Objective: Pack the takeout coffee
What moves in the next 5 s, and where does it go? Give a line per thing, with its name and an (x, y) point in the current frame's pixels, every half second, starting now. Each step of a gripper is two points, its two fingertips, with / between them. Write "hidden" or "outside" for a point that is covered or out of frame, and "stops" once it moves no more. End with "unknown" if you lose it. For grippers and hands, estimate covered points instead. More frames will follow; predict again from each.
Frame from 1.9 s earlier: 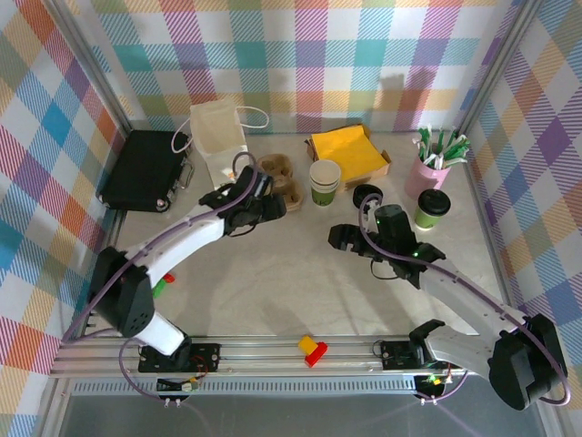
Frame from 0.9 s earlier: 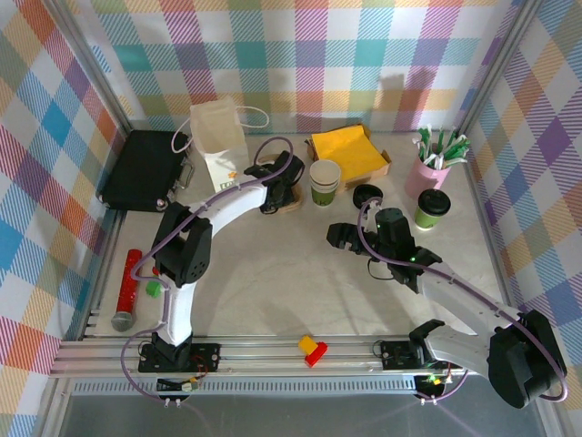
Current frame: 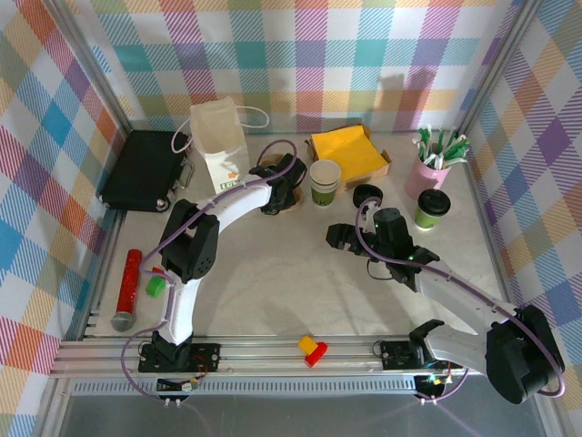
brown pulp cup carrier: (281, 183) (284, 184) (286, 184) (288, 184) (289, 187) (290, 189) (291, 190) (291, 189) (288, 194) (282, 209) (280, 219)
robot's left gripper: (270, 205)/(278, 203) (272, 204)/(277, 202) (274, 203)/(275, 203) (274, 196)/(274, 196) (273, 193)/(273, 193) (269, 201)/(269, 200) (268, 207)/(272, 206) (269, 209)/(275, 207) (272, 206)/(272, 206) (258, 223)/(259, 223) (256, 244)/(256, 244)
robot's right gripper: (328, 232)/(349, 236) (328, 233)/(348, 237) (328, 233)/(348, 237) (328, 233)/(348, 237) (328, 233)/(348, 237) (328, 233)/(348, 237) (328, 233)/(348, 237) (328, 233)/(348, 237) (329, 230)/(350, 234) (312, 204)/(333, 200) (274, 235)/(293, 214)

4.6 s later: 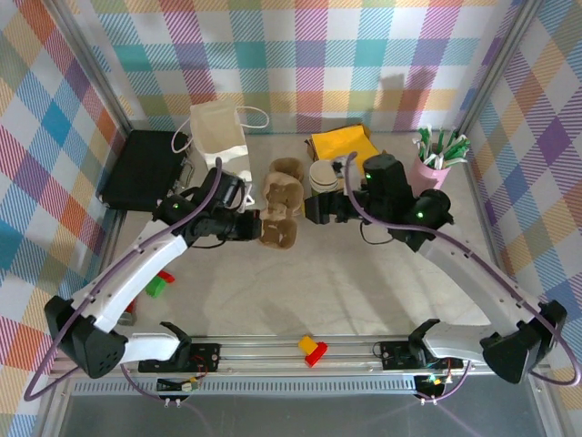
white paper bag: (223, 154) (223, 154) (223, 154) (223, 154) (223, 154) (223, 154) (223, 154) (223, 154) (223, 154) (224, 155) (221, 173)
brown pulp cup carrier: (281, 212) (280, 221) (279, 230) (277, 239) (279, 239) (286, 242) (299, 247) (306, 249) (308, 251) (310, 251) (313, 249)
robot's left gripper: (258, 229)/(258, 229) (256, 245)/(257, 245) (256, 248)/(257, 248) (257, 248)/(257, 248) (255, 247)/(259, 248) (232, 215)/(247, 216) (191, 168)/(208, 161) (181, 150)/(197, 142) (188, 144)/(198, 139) (194, 142)/(196, 142) (194, 153)/(194, 153)
robot's right gripper: (303, 206)/(324, 199) (273, 241)/(290, 218) (279, 243)/(291, 218) (278, 243)/(289, 222) (279, 240)/(287, 225) (285, 242)/(293, 228) (296, 245)/(304, 230) (303, 248)/(311, 234) (305, 250)/(314, 236) (306, 250)/(315, 236) (309, 248)/(318, 233)

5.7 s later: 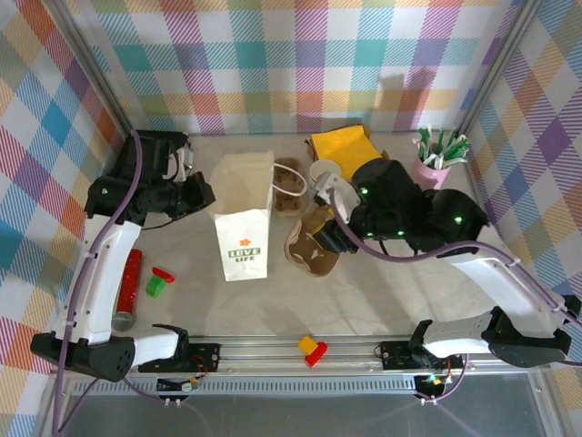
white paper bag: (242, 215) (283, 236) (294, 242) (298, 245) stops
brown pulp cup carrier: (320, 236) (323, 225) (312, 211) (308, 218) (305, 227) (304, 229) (306, 230) (306, 232) (306, 234) (305, 237) (305, 243)
robot's left gripper: (212, 198)/(212, 198) (256, 213)/(256, 213) (271, 217)/(271, 217) (276, 218)/(276, 218) (278, 215)/(278, 215) (279, 216)/(279, 216) stops
robot's right gripper: (315, 232)/(326, 216) (316, 231)/(325, 211) (304, 213)/(313, 201) (300, 221)/(309, 213) (302, 231)/(311, 224) (299, 229)/(309, 224) (302, 233)/(313, 228) (307, 231)/(318, 225) (309, 233)/(320, 227) (307, 239)/(317, 233) (308, 241)/(318, 233)

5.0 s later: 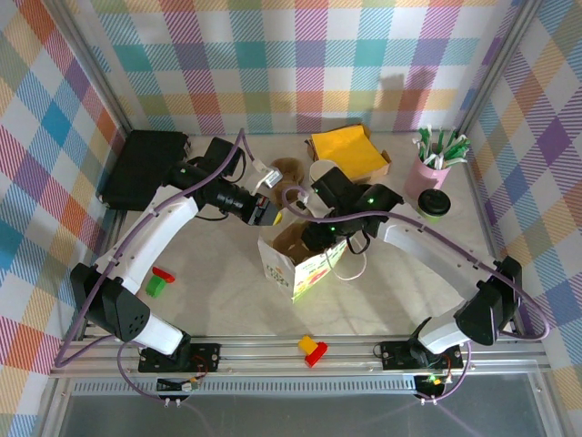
brown pulp cup carrier: (305, 243) (305, 248) (305, 251) (305, 253) stops
robot's left gripper: (280, 220)/(280, 220) (281, 218)/(281, 218) (281, 217)/(282, 217) (282, 217)/(282, 217) (281, 216)/(281, 216) (277, 211)/(277, 211) (272, 222)/(274, 222) (256, 211)/(265, 209) (299, 226)/(305, 227) (302, 244)/(306, 245) (308, 258)/(309, 258)
robot's right gripper: (308, 241)/(318, 233) (309, 247)/(319, 237) (308, 249)/(318, 239) (306, 251)/(320, 237) (301, 235)/(318, 219) (315, 211)/(341, 202) (333, 219)/(358, 225) (324, 222)/(344, 228) (326, 226)/(342, 231) (329, 227)/(341, 231) (330, 228)/(341, 231)

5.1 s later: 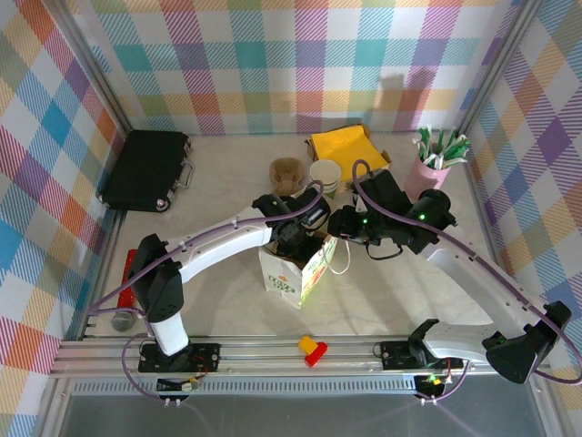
robot's left gripper: (309, 258)/(310, 258) (309, 261)/(309, 261) (306, 263)/(307, 263) (306, 265)/(306, 265) (308, 270)/(308, 270) stops

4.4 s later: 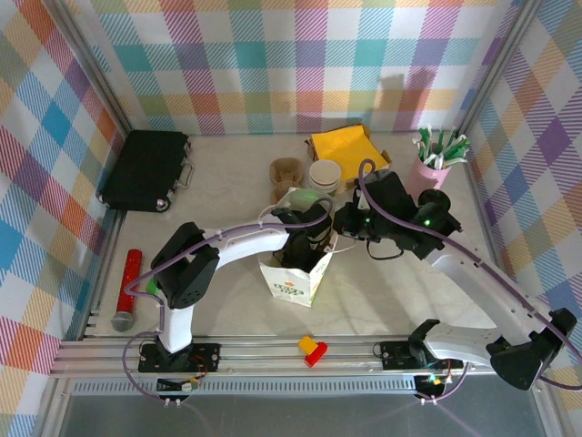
white paper bag: (298, 247) (299, 246) (301, 245) (303, 244) (306, 242) (310, 244) stops
brown pulp cup carrier: (299, 266) (299, 265) (298, 263) (298, 260) (300, 257) (309, 254) (317, 251) (315, 254) stops
robot's left gripper: (309, 271)/(309, 271) (308, 272)/(309, 272) (313, 256)/(317, 256) (315, 252)/(320, 253) (320, 243)/(326, 243) (326, 237)/(331, 237) (301, 206)/(306, 206) (265, 202)/(271, 202) (268, 207)/(274, 208) (264, 211)/(272, 212) (265, 217)/(283, 217)
robot's right gripper: (335, 221)/(337, 222) (335, 222)/(337, 223) (337, 223)/(340, 224) (338, 222)/(340, 222) (340, 217)/(343, 218) (341, 217)/(343, 218) (345, 217)/(346, 217) (341, 224)/(343, 224) (334, 222)/(336, 223) (329, 204)/(345, 209) (369, 186)/(397, 191)

